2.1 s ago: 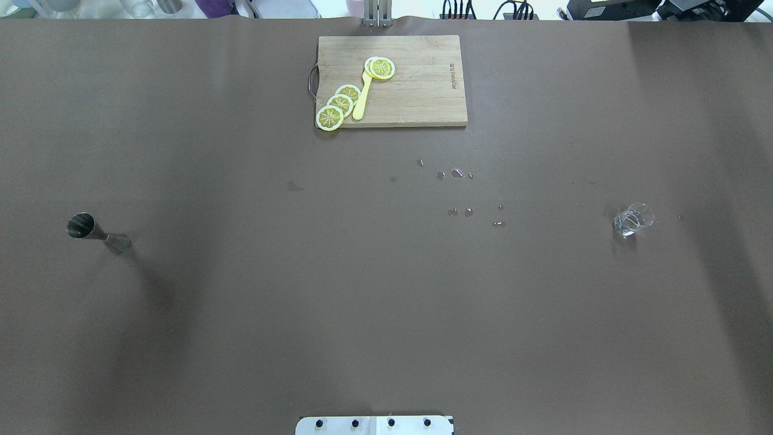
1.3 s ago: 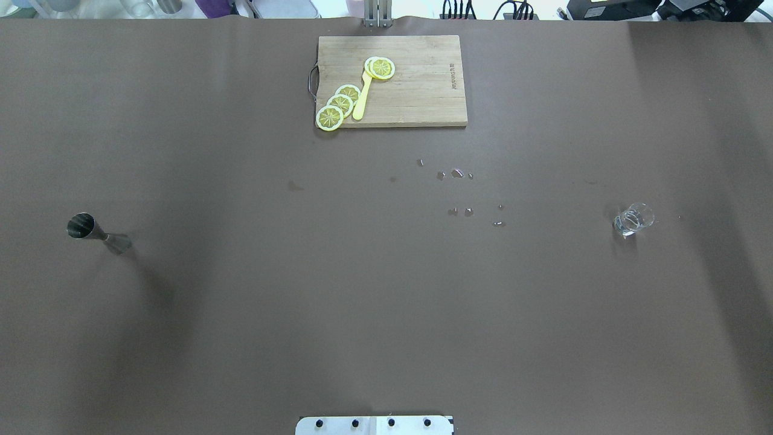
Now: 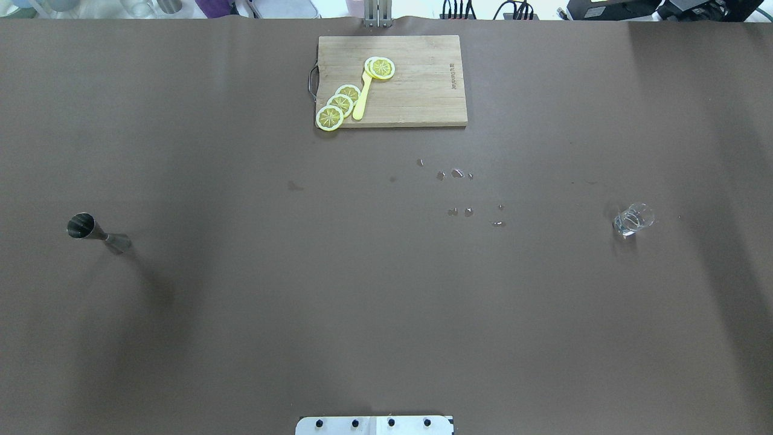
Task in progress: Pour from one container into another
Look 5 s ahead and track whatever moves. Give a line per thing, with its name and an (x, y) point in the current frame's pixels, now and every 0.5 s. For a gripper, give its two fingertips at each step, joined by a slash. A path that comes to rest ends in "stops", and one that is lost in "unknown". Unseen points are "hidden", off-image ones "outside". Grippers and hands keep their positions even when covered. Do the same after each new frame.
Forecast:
robot's left gripper: outside outside outside outside outside outside outside/(32, 50) (24, 72)/(79, 89) (26, 124)/(81, 136) (25, 166)/(80, 175) (36, 203)/(88, 207)
robot's right gripper: outside outside outside outside outside outside outside outside outside (703, 199)/(709, 164) (686, 216)/(686, 179)

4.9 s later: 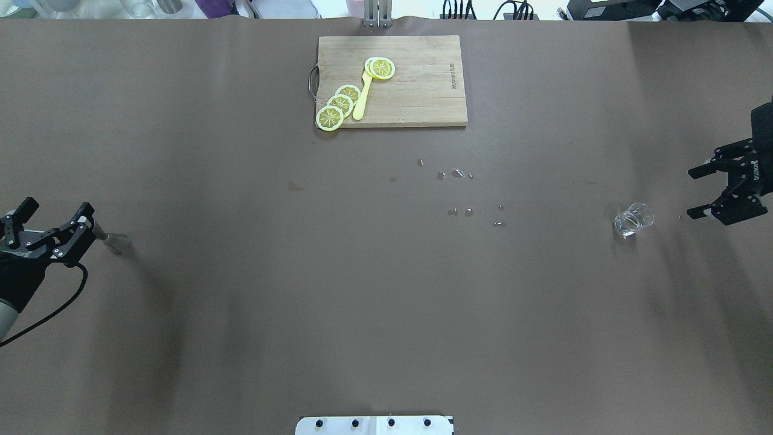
robot's left gripper: (36, 199)/(88, 204) (20, 212)/(72, 210) (24, 223)/(75, 221) (30, 230)/(81, 228) (51, 235)/(99, 232) (61, 238)/(107, 235) (67, 241)/(113, 237) (74, 243)/(119, 238) (82, 238)/(125, 231) (84, 232)/(127, 224) (88, 229)/(125, 222)
robot's right gripper: (686, 211)/(687, 175) (674, 229)/(667, 191) (667, 232)/(657, 194) (668, 244)/(655, 206) (663, 238)/(647, 199) (655, 229)/(639, 190) (653, 226)/(637, 187) (649, 230)/(632, 191) (643, 233)/(627, 194) (640, 237)/(623, 199) (635, 236)/(620, 201)

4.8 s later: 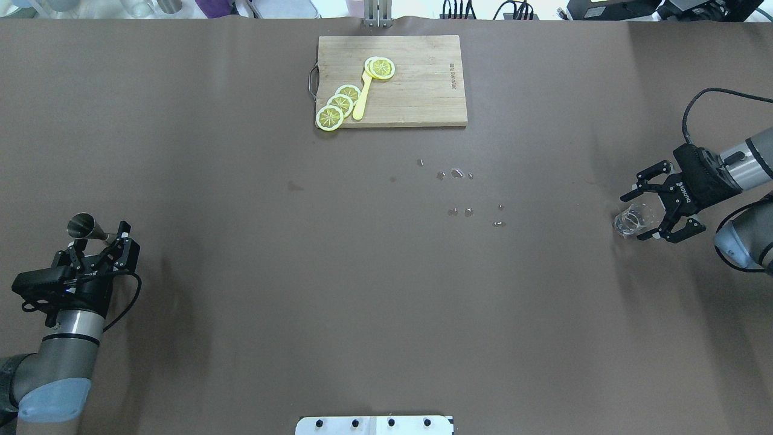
metal jigger: (99, 234) (99, 234) (99, 234) (100, 234) (101, 233) (108, 224) (117, 213) (126, 202) (160, 186) (205, 168) (263, 148)
small clear glass cup: (633, 220) (633, 220) (633, 220) (632, 221) (632, 221) (644, 199) (659, 172) (674, 144) (656, 125) (625, 108) (594, 101)
robot's left gripper: (86, 230)/(126, 223) (95, 226)/(121, 221) (100, 225)/(122, 222) (105, 224)/(119, 222) (107, 223)/(117, 222) (108, 221)/(118, 219) (115, 213)/(125, 211) (127, 198)/(138, 196) (157, 170)/(169, 169) (203, 160)/(215, 161) (265, 149)/(276, 153)
robot's right gripper: (636, 236)/(620, 201) (635, 237)/(620, 202) (634, 238)/(620, 205) (628, 233)/(620, 213) (629, 231)/(620, 211) (644, 207)/(636, 186) (670, 183)/(666, 161) (673, 159)/(674, 138) (645, 138)/(647, 117) (611, 122)/(615, 100) (579, 121)/(584, 99)

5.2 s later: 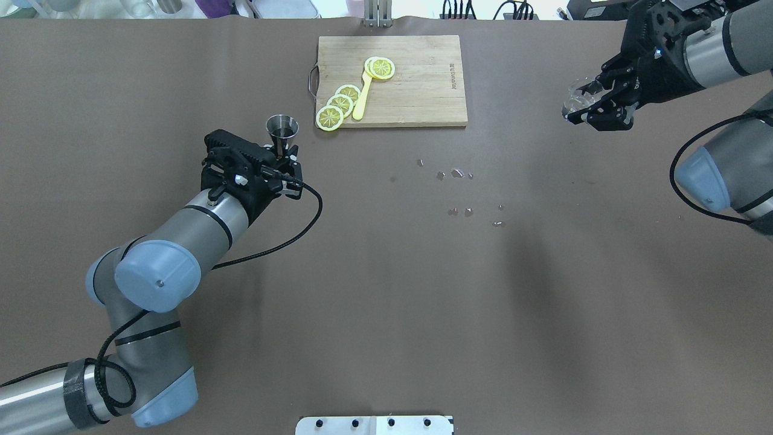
metal jigger: (286, 140) (320, 133) (354, 126) (385, 121) (400, 129) (427, 139) (437, 144) stops
small clear glass cup: (582, 99) (555, 96) (527, 92) (502, 92) (486, 104) (472, 113) (470, 123) (468, 133) (462, 135) (458, 131) (457, 130)
robot's left gripper: (287, 144)/(298, 149) (344, 151)/(351, 160) (373, 144)/(377, 154) (376, 126)/(378, 136) (392, 134)/(393, 144) (424, 150)/(425, 160) (433, 152)/(434, 163) stops
robot's right gripper: (569, 118)/(575, 96) (550, 114)/(555, 91) (523, 100)/(527, 76) (496, 119)/(500, 95) (485, 131)/(489, 106) (473, 141)/(477, 117) (476, 149)/(480, 125) (477, 162)/(480, 138) (472, 162)/(475, 139) (469, 156)/(471, 132) (476, 157)/(477, 133)

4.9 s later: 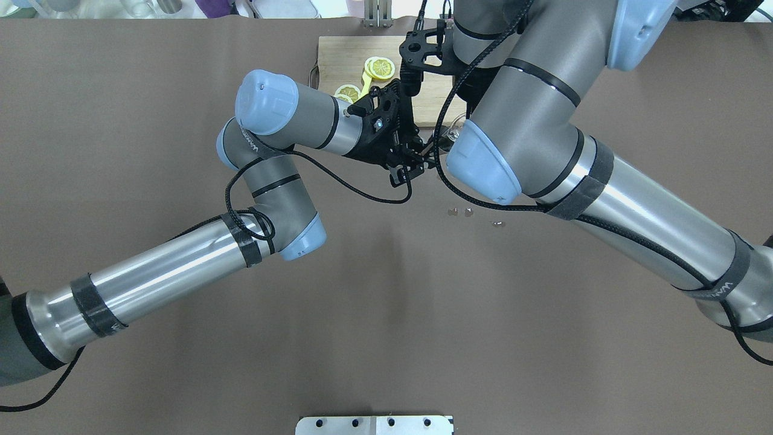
metal jigger: (437, 145) hidden hidden hidden hidden hidden hidden hidden hidden (429, 140) (377, 128)
small clear glass cup: (457, 130) hidden hidden hidden hidden hidden hidden hidden hidden (566, 119) (634, 129)
robot's left gripper: (434, 154)/(435, 165) (434, 156)/(435, 166) (434, 156)/(435, 166) (434, 156)/(435, 166) (434, 156)/(435, 166) (434, 156)/(435, 166) (434, 156)/(435, 167) (434, 156)/(435, 167) (436, 154)/(438, 165) (429, 150)/(431, 160) (381, 136)/(383, 146)
robot's right gripper: (474, 157)/(476, 134) (475, 152)/(476, 129) (471, 153)/(471, 131) (470, 157)/(470, 135) (473, 159)/(473, 137) (475, 160)/(475, 138) (479, 156)/(478, 133) (491, 157)/(489, 133) (503, 142)/(501, 118) (565, 139)/(564, 114) (636, 143)/(636, 118)

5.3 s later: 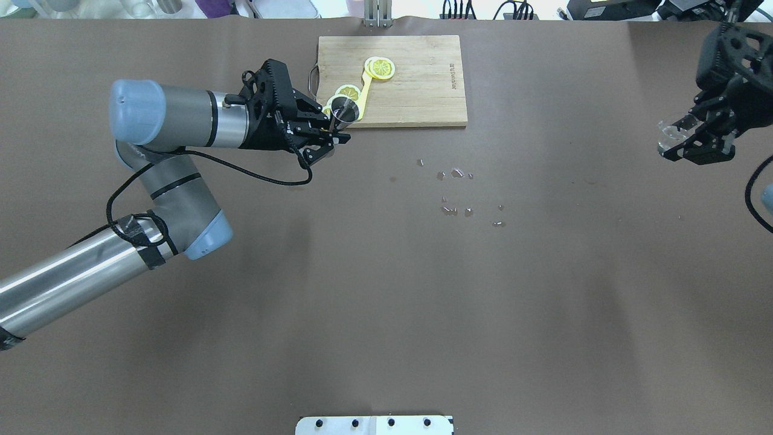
metal jigger: (343, 121) (291, 101) (239, 81) (202, 82) (181, 107) (160, 132) (147, 146) (141, 153) stops
small clear glass cup: (678, 135) (689, 155) (700, 174) (696, 186) (677, 190) (658, 194) stops
robot's left gripper: (345, 128)/(348, 138) (299, 101)/(305, 110) (244, 74)/(253, 81) (209, 75)/(219, 80) (190, 101)/(200, 103) (169, 129)/(180, 130) (151, 142)/(162, 143) (142, 148)/(154, 148) (139, 152)/(151, 153) (139, 150)/(151, 149) (129, 138)/(141, 136)
robot's right gripper: (664, 155)/(669, 131) (690, 182)/(700, 161) (698, 191)/(708, 173) (677, 193)/(688, 175) (654, 200)/(666, 183) (644, 200)/(655, 184) (640, 201)/(652, 184) (641, 210)/(661, 179) (659, 221)/(678, 190) (708, 220)/(728, 192) (756, 230)/outside

